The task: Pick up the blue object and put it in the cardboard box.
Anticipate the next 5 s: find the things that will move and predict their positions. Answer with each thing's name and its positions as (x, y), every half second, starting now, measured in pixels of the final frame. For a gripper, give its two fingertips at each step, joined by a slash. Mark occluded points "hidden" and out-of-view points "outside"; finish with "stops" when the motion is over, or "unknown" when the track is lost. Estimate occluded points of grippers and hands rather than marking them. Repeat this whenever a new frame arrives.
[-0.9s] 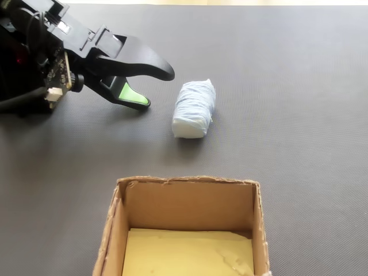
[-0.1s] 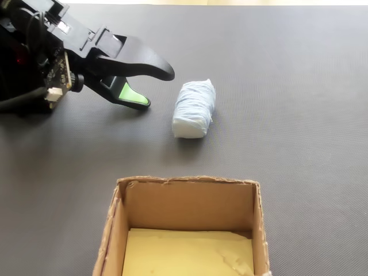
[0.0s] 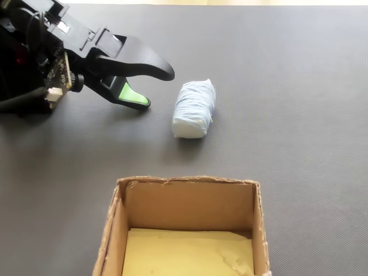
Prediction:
light blue yarn spool: (194, 109) (194, 109) (194, 109) (194, 109) (194, 109) (194, 109) (194, 109) (195, 109) (207, 114) (189, 88) (186, 79)
black robot gripper: (172, 77)/(148, 105) (172, 77)/(148, 105) (172, 77)/(148, 105) (172, 77)/(148, 105) (177, 66)/(157, 97) (178, 77)/(155, 105) (193, 90)/(158, 108) (219, 103)/(177, 118) (226, 110)/(191, 122) (205, 80)/(172, 101) (197, 69)/(164, 97)

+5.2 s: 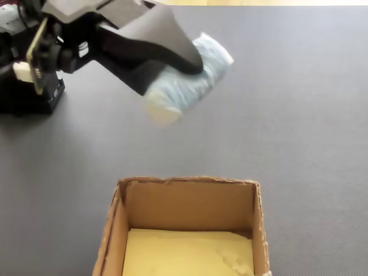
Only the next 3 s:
light blue yarn spool: (189, 79) (198, 213) (189, 253) (180, 244) stops
black robot gripper: (198, 70)/(163, 99) (195, 156)/(175, 171) (195, 138)/(183, 159) (196, 94)/(179, 122) (192, 62)/(168, 94) (176, 75)/(150, 104) (173, 75)/(149, 105)

